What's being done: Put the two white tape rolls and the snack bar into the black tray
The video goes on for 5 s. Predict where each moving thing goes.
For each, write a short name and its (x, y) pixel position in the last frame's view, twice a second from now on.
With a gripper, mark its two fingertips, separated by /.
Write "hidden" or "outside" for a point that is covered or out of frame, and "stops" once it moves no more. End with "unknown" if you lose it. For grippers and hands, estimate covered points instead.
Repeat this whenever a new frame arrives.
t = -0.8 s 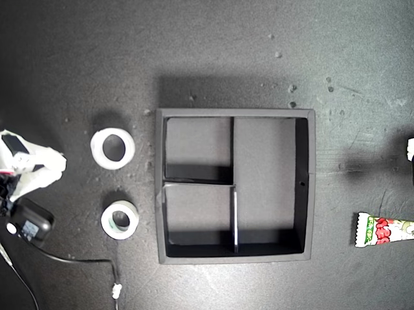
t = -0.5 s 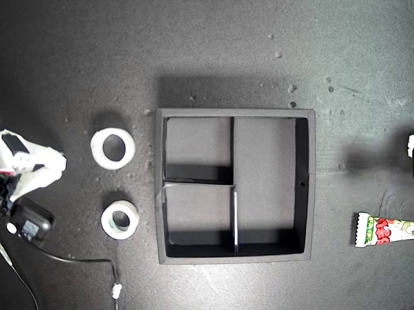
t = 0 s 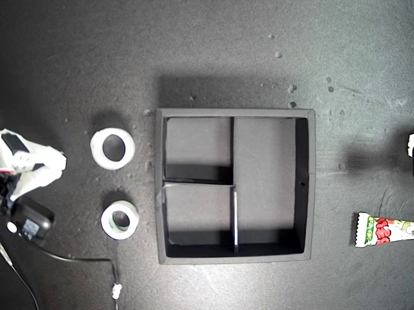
white tape roll: (113, 149) (113, 149) (113, 149) (113, 149) (112, 149) (116, 146) (142, 139) (183, 149) hidden (194, 158) (194, 158)
green wrapped snack bar: (411, 230) (411, 230) (411, 230) (411, 230) (411, 230) (411, 230) (411, 230) (411, 230) (411, 230) (411, 228) (404, 223)
robot's left gripper: (57, 166)/(57, 166) (60, 161)/(63, 149) (90, 181)/(90, 180) (103, 190)/(112, 177) (97, 174)/(109, 161) (102, 158)/(104, 154) (137, 157)/(138, 155) (181, 165)/(183, 164) (183, 170)/(196, 157) (130, 185)/(140, 171) (91, 239)/(100, 230)
robot's right gripper: outside (413, 145)/outside (381, 155)/(381, 155) (377, 149)/(377, 149) (374, 151)/(374, 151) (376, 180)/(376, 179) (370, 204)/(365, 199) (379, 254)/(364, 219) (392, 258)/(385, 218) (408, 250)/(406, 213) (405, 232)/(406, 229)

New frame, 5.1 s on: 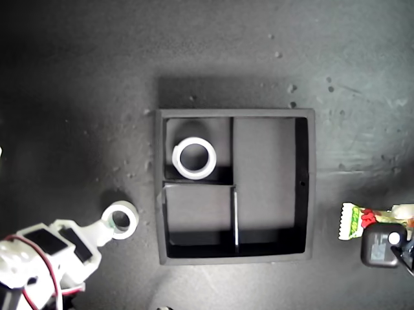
white tape roll: (120, 220) (120, 220) (120, 220) (125, 220) (127, 219) (128, 217) (155, 222) (213, 222) (210, 224) (207, 226) (204, 227)
green wrapped snack bar: (401, 222) (374, 165) (309, 165) (296, 161) (287, 159) (281, 158) (272, 156) stops
robot's left gripper: (90, 244)/(99, 235) (90, 253)/(99, 245) (100, 237)/(109, 228) (110, 234)/(118, 225) (116, 240)/(124, 231) (118, 225)/(121, 222) (152, 245)/(154, 243) (196, 240)/(204, 234) (155, 220)/(156, 219) (74, 168)/(74, 167) (72, 170)/(72, 170)
robot's right gripper: (397, 230)/(397, 227) (359, 172)/(360, 168) (309, 184)/(307, 183) (286, 181)/(284, 180) (286, 179)/(284, 179) (278, 176)/(276, 175) (287, 182)/(261, 171) (340, 187)/(340, 187) outside (393, 176)/(393, 176) (396, 163)/(396, 163)

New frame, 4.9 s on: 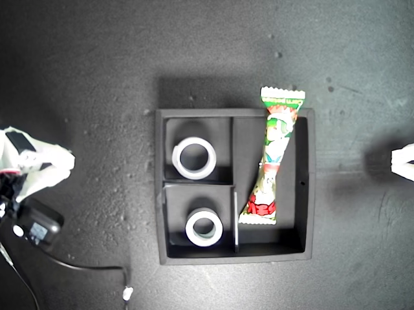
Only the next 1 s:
robot's left gripper: (73, 170)/(73, 170) (74, 170)/(74, 169) (63, 160)/(63, 160)
robot's right gripper: (391, 166)/(391, 166) (410, 164)/(410, 164) (412, 155)/(412, 154)

